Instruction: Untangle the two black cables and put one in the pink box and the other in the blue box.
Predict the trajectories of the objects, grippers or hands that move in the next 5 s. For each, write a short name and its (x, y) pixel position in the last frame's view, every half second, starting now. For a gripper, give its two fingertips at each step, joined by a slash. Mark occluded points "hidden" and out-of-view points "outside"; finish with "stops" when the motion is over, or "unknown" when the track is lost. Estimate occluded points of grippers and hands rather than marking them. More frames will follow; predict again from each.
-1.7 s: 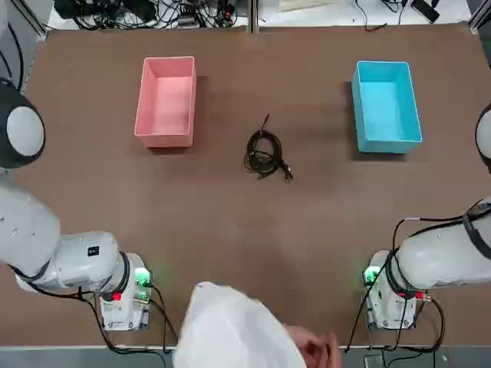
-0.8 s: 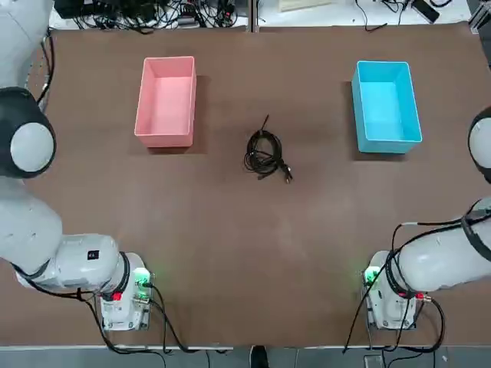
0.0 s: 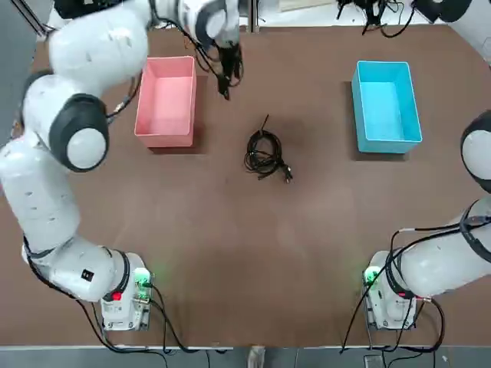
thick coiled black cable: (264, 149) (264, 149) (264, 149) (264, 150) (264, 151) (261, 150) (258, 135) (259, 121) (261, 107) (262, 98) (261, 96)
thin black cable: (269, 163) (269, 163) (269, 163) (268, 163) (267, 164) (263, 163) (259, 148) (261, 134) (264, 121) (264, 113) (262, 112)
left gripper: (226, 100)/(229, 99) (245, 122)/(248, 121) (256, 137)/(260, 137) (256, 142)/(263, 142) (258, 146)/(263, 146) (257, 141)/(261, 141) (253, 122)/(257, 122) (253, 106)/(256, 106) (253, 91)/(257, 91) (253, 82)/(256, 82) (252, 80)/(256, 79)
right gripper: (338, 19)/(363, 35) (314, 41)/(338, 58) (299, 60)/(321, 78) (296, 73)/(317, 90) (294, 76)/(315, 93) (293, 75)/(313, 93) (292, 76)/(312, 95) (290, 81)/(307, 102) (288, 88)/(302, 112) (287, 93)/(298, 118) (284, 100)/(294, 123)

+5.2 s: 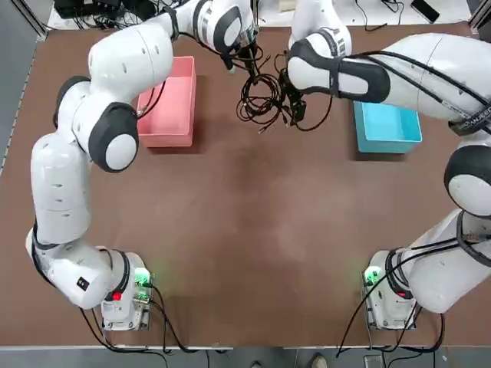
thick coiled black cable: (261, 95) (261, 94) (261, 94) (261, 95) (262, 96) (262, 95) (248, 90) (207, 81) (169, 80) (170, 101) (170, 103)
thin black cable: (262, 111) (262, 111) (261, 111) (263, 111) (266, 111) (287, 100) (331, 83) (382, 75) (390, 75) (391, 81) (383, 93)
left gripper: (252, 79)/(255, 78) (252, 79)/(255, 78) (252, 79)/(255, 78) (252, 79)/(256, 78) (252, 80)/(256, 79) (252, 79)/(256, 78) (239, 73)/(243, 72) (200, 62)/(204, 61) (163, 60)/(167, 59) (161, 82)/(167, 81) (153, 69)/(158, 68)
right gripper: (282, 103)/(292, 126) (281, 103)/(290, 125) (281, 109)/(287, 125) (285, 117)/(288, 124) (288, 117)/(291, 122) (309, 99)/(312, 102) (350, 73)/(353, 75) (390, 58)/(394, 59) (394, 55)/(397, 56) (393, 62)/(397, 62) (392, 67)/(396, 68)

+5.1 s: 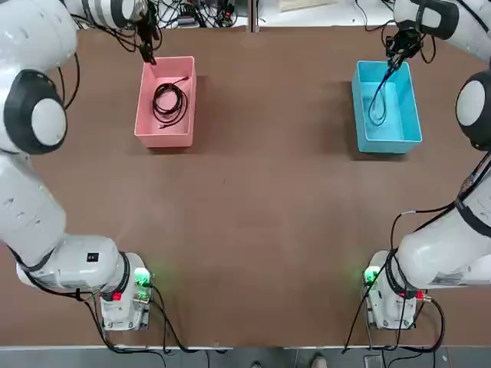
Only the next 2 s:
left gripper: (150, 65)/(156, 64) (125, 53)/(129, 51) outside outside outside
right gripper: (391, 67)/(396, 69) (383, 62)/(406, 64) (397, 48)/(423, 49) (411, 34)/(440, 34) (423, 23)/(454, 21)

